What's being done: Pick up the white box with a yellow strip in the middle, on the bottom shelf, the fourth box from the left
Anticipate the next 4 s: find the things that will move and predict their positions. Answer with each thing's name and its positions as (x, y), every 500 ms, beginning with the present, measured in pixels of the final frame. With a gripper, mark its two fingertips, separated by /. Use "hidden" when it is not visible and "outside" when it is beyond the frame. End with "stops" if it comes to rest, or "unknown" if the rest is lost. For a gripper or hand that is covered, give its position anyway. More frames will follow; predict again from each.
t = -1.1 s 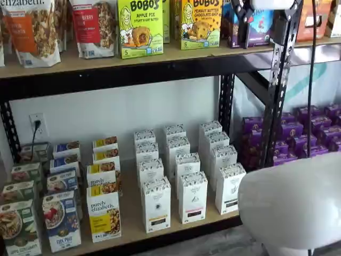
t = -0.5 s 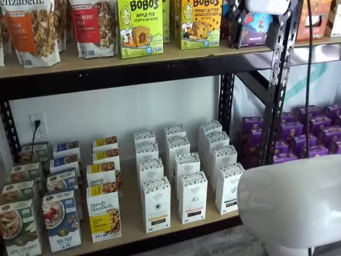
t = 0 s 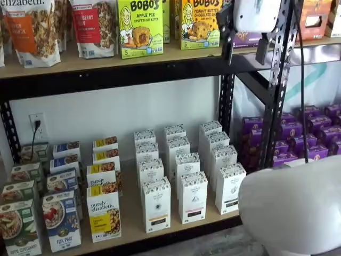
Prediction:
gripper: (227, 61)/(258, 61) (213, 85)/(243, 84) (199, 110)/(228, 106) (186, 117)/(214, 115) (173, 130)/(199, 128) (168, 147)/(192, 144) (165, 164)/(189, 160) (163, 173)/(185, 169) (160, 178)/(181, 174)

